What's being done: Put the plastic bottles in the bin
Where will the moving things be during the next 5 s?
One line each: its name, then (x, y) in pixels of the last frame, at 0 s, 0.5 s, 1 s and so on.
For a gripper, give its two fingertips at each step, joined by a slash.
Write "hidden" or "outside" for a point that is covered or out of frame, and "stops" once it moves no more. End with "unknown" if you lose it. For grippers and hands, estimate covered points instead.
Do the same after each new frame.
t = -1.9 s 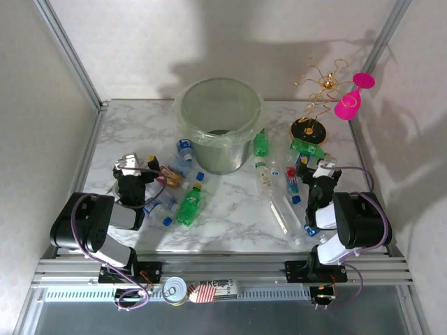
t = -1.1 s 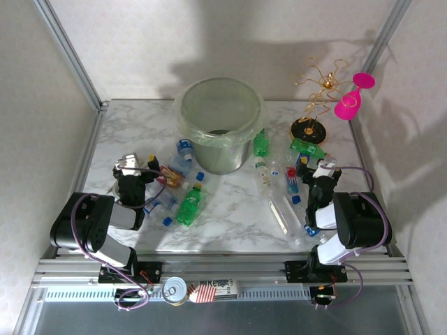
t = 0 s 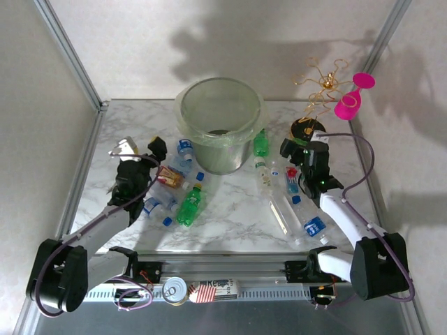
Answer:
clear bottle with green neck band: (263, 177) (263, 177) (263, 177) (263, 177) (267, 163) (281, 142) (266, 107) (240, 89) (215, 110) hidden hidden
robot's left gripper: (136, 147)/(156, 137) (161, 158)/(176, 147) (151, 161)/(165, 146) (145, 163)/(158, 147) (146, 166)/(159, 149) (159, 158)/(174, 144) (157, 155)/(174, 144) (147, 166)/(164, 155) (140, 175)/(157, 163) (136, 178)/(152, 164) (126, 188)/(144, 171)
robot's right gripper: (289, 142)/(312, 150) (262, 171)/(281, 174) (255, 180)/(273, 180) (256, 182)/(270, 182) (257, 170)/(269, 172) (273, 149)/(284, 152) (278, 109)/(289, 110) (227, 93)/(237, 92) (205, 103)/(218, 101) (205, 96)/(227, 92) (248, 106)/(277, 103)

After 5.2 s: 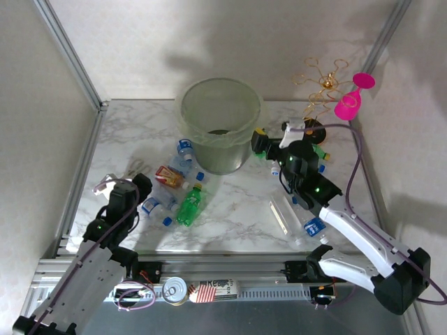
blue-label bottle with blue cap: (153, 208) (153, 208) (152, 209) (151, 209) (150, 208) (145, 198) (134, 161) (155, 114) (188, 88) (221, 96) (223, 106)
robot's left gripper: (123, 196)/(140, 178) (129, 215)/(144, 195) (135, 216)/(149, 197) (136, 215)/(150, 200) (137, 208)/(146, 197) (131, 195)/(140, 184) (115, 153)/(126, 142) (119, 101)/(130, 91) (188, 71)/(204, 67) (216, 84)/(232, 84) (216, 93)/(233, 93)
robot's right gripper: (259, 130)/(286, 130) (267, 150)/(292, 156) (265, 153)/(289, 159) (267, 152)/(291, 159) (268, 152)/(291, 159) (267, 152)/(291, 159) (268, 151)/(291, 158) (266, 153)/(289, 160) (266, 156)/(289, 162) (270, 161)/(293, 167) (274, 163)/(297, 169)

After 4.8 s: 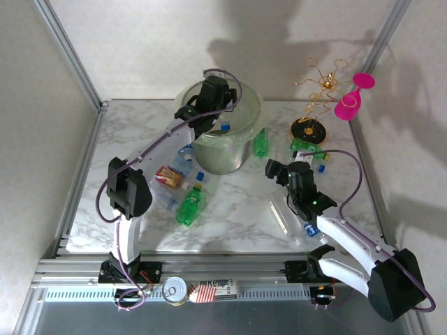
square clear bottle: (286, 219) (286, 219) (286, 219) (286, 219) (286, 219) (285, 220) (282, 221) (279, 221) (275, 221) (279, 181) (282, 141)
robot's left gripper: (217, 92)/(231, 92) (218, 89)/(241, 89) (195, 76)/(224, 74) (144, 118)/(171, 109) (126, 162)/(144, 146) (139, 163)/(156, 147) (137, 160)/(153, 144) (135, 160)/(151, 144) (135, 161)/(150, 144) (131, 160)/(146, 144) (130, 161)/(144, 145)
robot's right gripper: (273, 162)/(296, 168) (273, 163)/(297, 169) (271, 165)/(294, 170) (267, 168)/(291, 173) (267, 180)/(291, 183) (268, 202)/(291, 205) (265, 208)/(287, 210) (265, 209)/(285, 211) (267, 209)/(280, 211) (262, 190)/(274, 192) (274, 140)/(286, 142)

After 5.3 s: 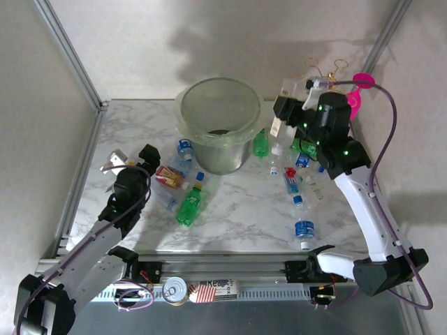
square clear bottle: (284, 117) (259, 116) (234, 116) (221, 122) (227, 135) stops
pale bluish clear bottle: (161, 194) (161, 194) (161, 194) (161, 194) (161, 194) (161, 194) (161, 194) (160, 194) (159, 194) (157, 194) (146, 175)
robot's left gripper: (132, 162)/(147, 146) (136, 165)/(154, 151) (137, 171)/(157, 158) (137, 171)/(156, 158) (136, 171)/(156, 158) (138, 175)/(158, 161) (141, 195)/(160, 181) (144, 202)/(162, 187) (145, 200)/(162, 186) (151, 194)/(160, 187) (142, 179)/(150, 172)
robot's right gripper: (278, 99)/(291, 101) (244, 68)/(255, 68) (208, 89)/(219, 87) (202, 90)/(221, 88) (222, 79)/(246, 73) (251, 120)/(277, 118) (259, 138)/(285, 140) (261, 137)/(286, 140) stops

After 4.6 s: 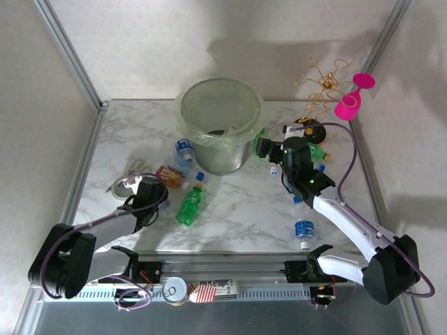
pale bluish clear bottle: (156, 194) (143, 170) (159, 116) (191, 91) (218, 94) (224, 108) (227, 121) stops
robot's left gripper: (151, 193)/(159, 186) (139, 170)/(147, 164) (144, 109)/(152, 104) (196, 81)/(206, 80) (218, 93)/(228, 93) (215, 95)/(235, 94) (214, 90)/(238, 89) (181, 88)/(208, 86) (139, 140)/(159, 130) (142, 169)/(155, 155) (148, 168)/(160, 155)
robot's right gripper: (264, 139)/(289, 141) (263, 139)/(289, 142) (264, 145)/(289, 148) (268, 148)/(292, 153) (271, 153)/(296, 158) (273, 155)/(298, 159) (273, 155)/(298, 159) (270, 157)/(294, 161) (267, 163)/(292, 167) (277, 185)/(302, 190) (287, 195)/(312, 203)

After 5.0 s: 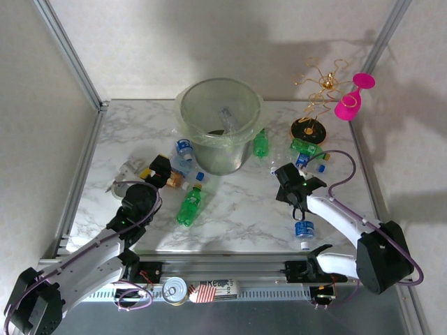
blue-label bottle with white cap: (304, 225) (300, 228) (298, 234) (297, 237) (297, 238) (297, 239) (297, 240) (296, 241) (291, 220) (276, 171) (253, 132)
robot's left gripper: (148, 168)/(160, 155) (141, 169)/(154, 155) (136, 171)/(148, 157) (135, 172)/(148, 157) (134, 175)/(147, 161) (133, 177)/(147, 164) (133, 177)/(146, 163) (133, 177)/(147, 164) (132, 177)/(145, 163) (127, 173)/(141, 158) (129, 173)/(142, 157)
robot's right gripper: (287, 195)/(312, 203) (282, 207)/(306, 214) (279, 212)/(298, 217) (269, 200)/(293, 206) (269, 199)/(292, 213) (274, 219)/(289, 243) (283, 226)/(290, 253) (284, 234)/(288, 255) (283, 229)/(289, 244) (272, 156)/(282, 167) (253, 103)/(265, 109)

